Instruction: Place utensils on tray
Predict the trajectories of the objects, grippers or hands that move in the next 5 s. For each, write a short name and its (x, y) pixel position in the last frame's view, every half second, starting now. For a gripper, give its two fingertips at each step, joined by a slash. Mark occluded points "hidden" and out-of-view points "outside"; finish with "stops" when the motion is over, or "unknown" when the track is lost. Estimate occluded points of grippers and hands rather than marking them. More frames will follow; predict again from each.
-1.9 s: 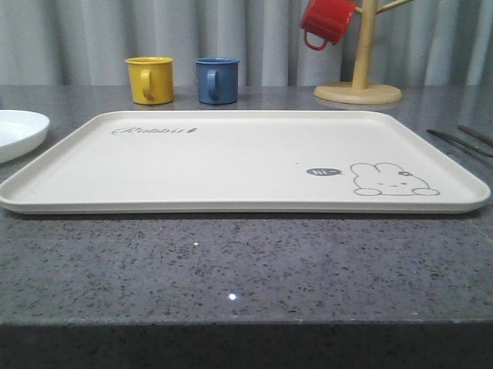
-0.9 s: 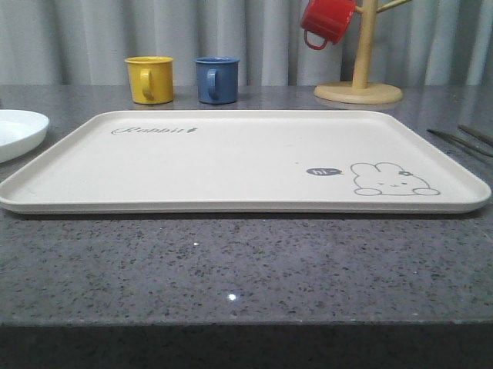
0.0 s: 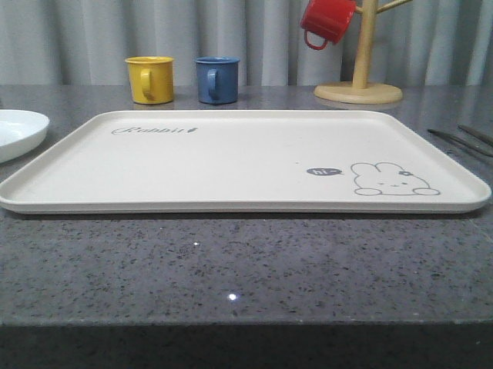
white plate: (15, 135) (15, 135) (15, 135) (24, 136) (70, 138) (116, 141) (144, 154) (148, 158) stops
robot's left gripper: outside outside outside outside outside (37, 80)/(38, 80) (84, 123)/(88, 123) (76, 93)/(102, 88) outside outside outside

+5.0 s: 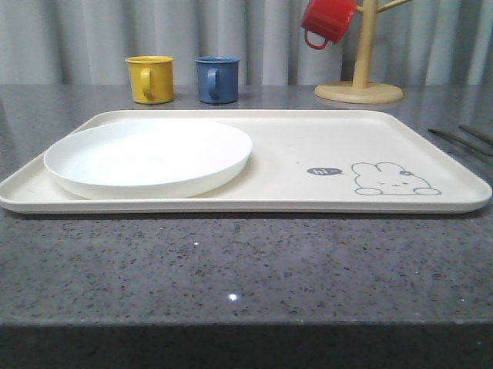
metal fork: (468, 145) (468, 145) (464, 131) (441, 121) (356, 131) (331, 151) (320, 159) stops
robot's right gripper: outside (476, 140)/outside (485, 153)/outside (453, 113)/(460, 113) (338, 127)/(345, 127) (309, 136)/(322, 138) (310, 119)/(337, 123) (442, 72)/(474, 68) outside outside outside

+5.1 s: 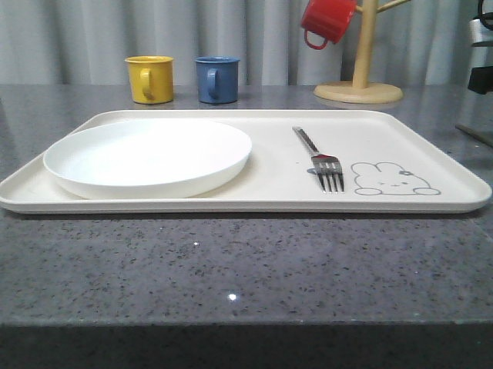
pair of metal chopsticks: (480, 138) (397, 122) (362, 150) (361, 156) stops
metal spoon: hidden hidden hidden hidden hidden hidden hidden hidden (467, 101) (408, 132) (402, 155)
robot's right gripper: outside (422, 123)/(437, 124) (369, 147)/(384, 150) (384, 119)/(413, 122) outside outside outside outside (470, 101)/(477, 103) (398, 120)/(405, 122) (384, 137)/(408, 144)

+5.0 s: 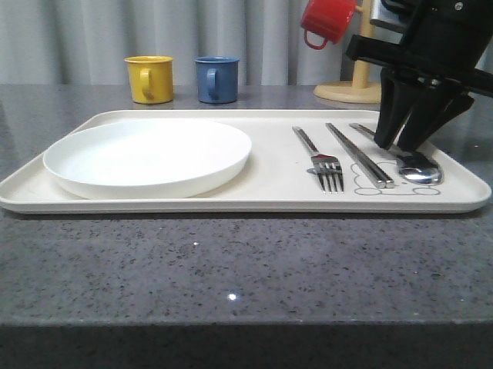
robot's right gripper: (384, 138)/(408, 144) (428, 17)/(461, 18) outside outside outside outside outside outside outside outside outside

